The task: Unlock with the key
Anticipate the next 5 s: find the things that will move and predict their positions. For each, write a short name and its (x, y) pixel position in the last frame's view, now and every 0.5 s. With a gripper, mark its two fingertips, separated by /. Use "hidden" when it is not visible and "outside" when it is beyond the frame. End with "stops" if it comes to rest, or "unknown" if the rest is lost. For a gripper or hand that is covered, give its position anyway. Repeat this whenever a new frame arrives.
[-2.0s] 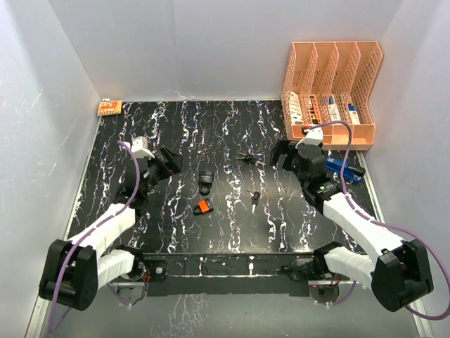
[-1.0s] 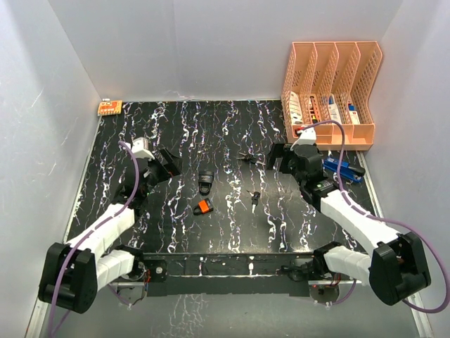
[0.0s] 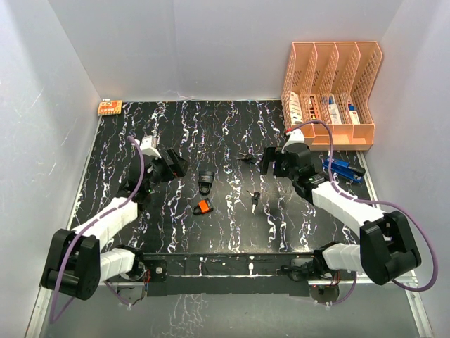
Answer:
large bunch of black-headed keys: (250, 158) (250, 158) (250, 158) hidden (249, 157) (250, 152) (249, 146) (241, 151) (234, 157) stops
robot's left gripper: (170, 167)/(190, 162) (175, 165)/(195, 161) (176, 166)/(195, 163) (175, 166)/(195, 163) (175, 166)/(195, 163) (177, 166)/(196, 163) (188, 160)/(205, 160) (212, 166)/(224, 167) (220, 161)/(228, 162) (224, 164)/(230, 165) (227, 164)/(229, 164)
robot's right gripper: (260, 163)/(283, 163) (256, 161)/(278, 161) (241, 157)/(258, 157) (243, 158)/(255, 158) (249, 159)/(252, 159) (253, 156)/(255, 156) (253, 148)/(254, 148) (242, 153)/(244, 152) (235, 159)/(236, 158) stops

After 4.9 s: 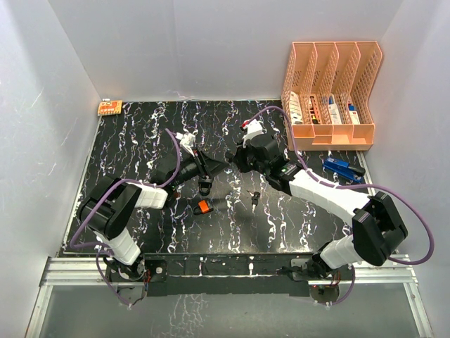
large bunch of black-headed keys: (231, 158) (231, 158) (231, 158) (231, 158) (232, 156) (235, 154) (239, 162) (243, 170) (246, 172) (248, 170) (249, 170)
robot's left gripper: (226, 163)/(229, 164) (226, 166)/(231, 168) (229, 165)/(231, 167) (230, 166)/(231, 166) (230, 168)/(230, 168) (230, 160)/(231, 160) (229, 173)/(230, 173) (235, 176)/(235, 176) (236, 175)/(237, 175) stops
robot's right gripper: (233, 159)/(234, 158) (233, 158)/(234, 157) (233, 158)/(235, 158) (233, 158)/(235, 157) (234, 160)/(242, 157) (256, 155)/(273, 152) (249, 156)/(261, 149) (242, 161)/(251, 154) (242, 162)/(248, 156) (242, 162)/(246, 158) (242, 162)/(244, 160)

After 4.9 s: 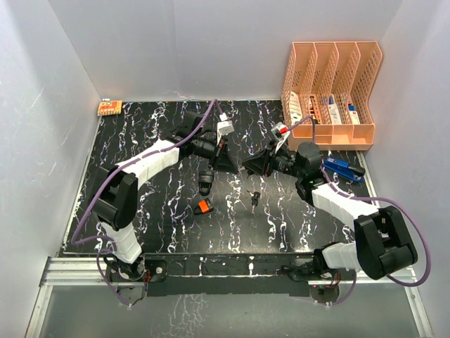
black padlock: (205, 182) (205, 182) (205, 182) (205, 182) (205, 182) (206, 182) (208, 181) (213, 180) (220, 181) (225, 183) (225, 184)
robot's left gripper: (239, 172)/(239, 173) (226, 164)/(232, 173) (193, 166)/(214, 166) (188, 179)/(212, 179) (190, 179)/(213, 180) (198, 178)/(212, 179) (200, 178)/(213, 179) (213, 165)/(224, 172) (220, 171)/(228, 182) (227, 177)/(233, 190) (229, 177)/(233, 191)
robot's right gripper: (242, 162)/(244, 160) (246, 160)/(248, 159) (252, 160)/(255, 160) (253, 163)/(255, 162) (253, 164)/(255, 164) (253, 165)/(255, 164) (252, 164)/(254, 164) (253, 165)/(255, 164) (250, 162)/(253, 162) (244, 165)/(246, 164) (245, 163)/(248, 163)

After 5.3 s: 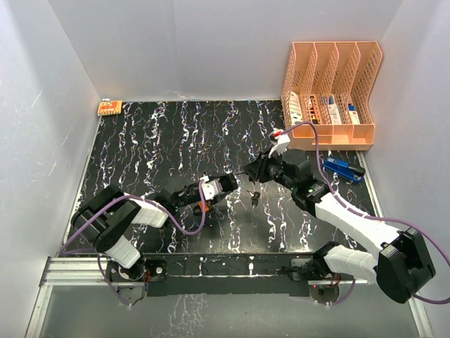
large bunch of black-headed keys: (249, 176) (246, 182) (245, 182) (244, 182) (243, 179) (242, 173) (234, 160) (230, 154) hidden hidden (218, 141)
black padlock: (225, 184) (225, 184) (225, 184) (226, 184) (230, 179) (229, 176) (226, 169) (224, 163) hidden hidden (222, 158)
robot's left gripper: (229, 177)/(234, 190) (229, 176)/(234, 190) (229, 177)/(234, 191) (229, 178)/(234, 191) (232, 173)/(236, 187) (231, 171)/(238, 183) (221, 164)/(232, 173) (217, 162)/(229, 170) (219, 164)/(231, 171) (210, 164)/(224, 167) (212, 151)/(225, 149)
robot's right gripper: (244, 166)/(247, 166) (240, 173)/(243, 172) (240, 173)/(243, 172) (239, 174)/(242, 173) (236, 172)/(238, 171) (234, 166)/(237, 165) (225, 156)/(228, 155) (221, 154)/(224, 154) (224, 153)/(229, 154) (252, 138)/(273, 144) (246, 166)/(264, 168)

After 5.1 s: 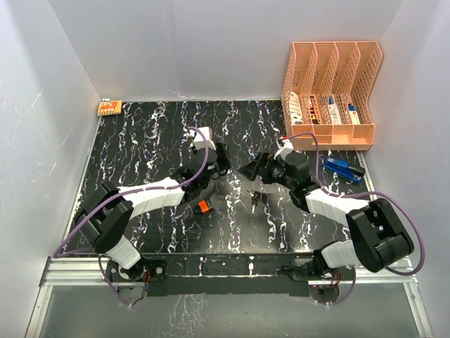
large bunch of black-headed keys: (218, 141) (224, 143) (221, 142) (217, 140) hidden hidden hidden hidden (209, 142) stops
black padlock: (222, 158) (225, 158) (222, 156) (218, 153) (214, 154) (213, 153) (210, 154) stops
robot's left gripper: (215, 154)/(228, 152) (222, 156)/(234, 154) (220, 153)/(231, 151) (216, 152)/(227, 149) (198, 148)/(211, 147) (201, 155)/(213, 155) (197, 153)/(218, 152) (194, 138)/(217, 137) (187, 164)/(206, 161) (182, 149)/(194, 142) (182, 154)/(197, 143)
robot's right gripper: (239, 169)/(255, 170) (228, 170)/(243, 171) (223, 167)/(237, 168) (224, 162)/(239, 163) (243, 155)/(264, 157) (248, 155)/(270, 156) (247, 156)/(269, 157) (242, 181)/(264, 181) (247, 193)/(265, 193) (246, 180)/(270, 181) (251, 178)/(275, 180)

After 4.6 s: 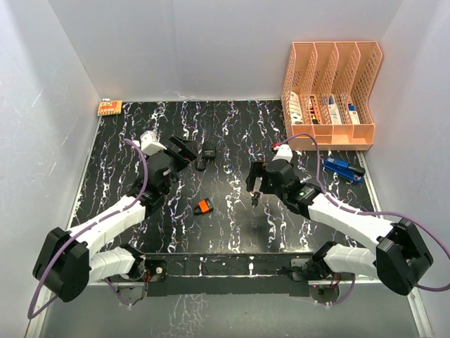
small bunch of black-headed keys: (255, 199) (255, 199) (255, 199) (255, 199) (255, 199) (255, 199) (252, 199) (250, 200) (250, 200) (249, 199) (247, 189)
robot's left gripper: (179, 153)/(196, 141) (183, 154)/(198, 143) (182, 152)/(197, 139) (178, 156)/(194, 142) (180, 161)/(200, 153) (180, 164)/(201, 158) (181, 165)/(202, 159) (182, 165)/(203, 160) (184, 166)/(205, 162) (184, 166)/(205, 162) (188, 165)/(209, 163)
robot's right gripper: (247, 179)/(271, 180) (251, 177)/(275, 179) (253, 176)/(277, 178) (252, 181)/(276, 182) (246, 193)/(264, 193) (247, 197)/(258, 197) (250, 198)/(255, 198) (252, 194)/(254, 194) (249, 195)/(256, 195) (248, 197)/(252, 197) (247, 190)/(249, 190)

